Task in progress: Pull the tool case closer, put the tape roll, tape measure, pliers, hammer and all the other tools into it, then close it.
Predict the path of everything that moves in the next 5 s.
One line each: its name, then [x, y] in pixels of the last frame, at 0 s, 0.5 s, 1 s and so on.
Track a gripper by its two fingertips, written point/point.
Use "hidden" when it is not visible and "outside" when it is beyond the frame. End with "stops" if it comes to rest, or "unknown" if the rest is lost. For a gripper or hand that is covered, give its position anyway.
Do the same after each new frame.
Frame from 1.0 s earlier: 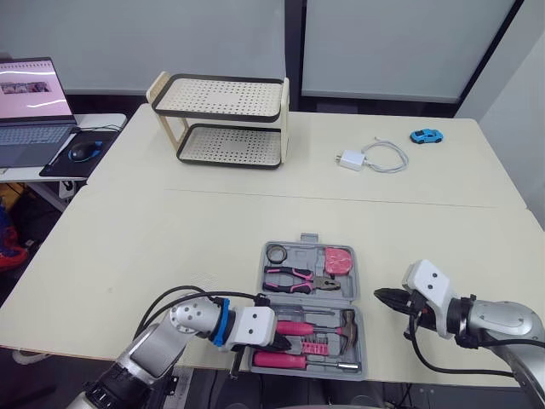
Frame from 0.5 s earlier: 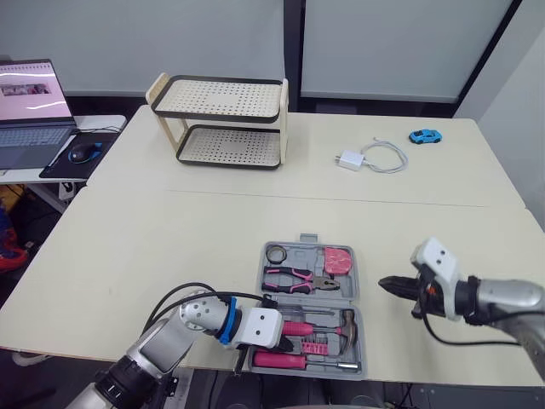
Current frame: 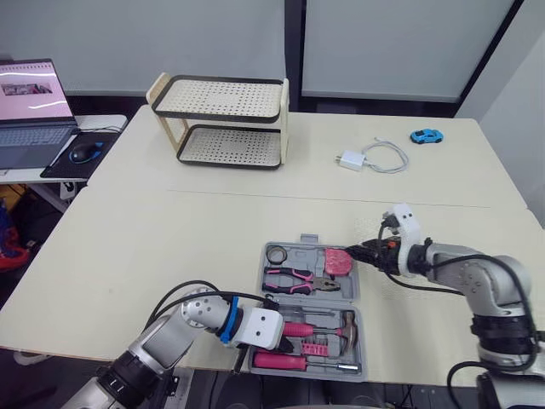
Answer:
grey plastic tool case: [309, 310] [306, 310] [302, 311] [298, 312] [295, 311] [293, 311] [292, 312] [291, 314] [290, 323] [292, 335] [291, 344]
left gripper: [294, 346]/[292, 350] [291, 346]/[290, 350] [288, 347]/[286, 351] [283, 349]/[281, 353] [280, 350]/[278, 354] [274, 349]/[272, 353] [265, 345]/[263, 349] [259, 343]/[257, 347] [238, 343]/[236, 346] [192, 342]/[190, 345] [197, 335]/[196, 338]
right gripper: [344, 249]/[346, 251] [333, 256]/[336, 259] [324, 251]/[328, 254] [315, 249]/[321, 253] [314, 247]/[327, 248] [315, 252]/[335, 244] [319, 261]/[337, 243] [322, 270]/[338, 245] [334, 302]/[342, 263] [348, 341]/[346, 289] [392, 359]/[385, 306]

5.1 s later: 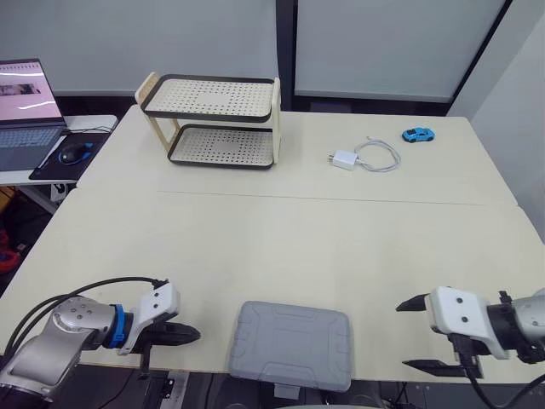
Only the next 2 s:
grey plastic tool case: [291, 346] [291, 346] [294, 341] [298, 336] [300, 336]
left gripper: [201, 333]/[199, 337] [229, 334]/[227, 337] [240, 332]/[239, 336] [246, 329]/[244, 333] [247, 327]/[245, 331]
right gripper: [402, 362]/[395, 309] [362, 353]/[359, 341] [350, 333]/[350, 330] [354, 329]/[354, 325] [355, 331]/[355, 327]

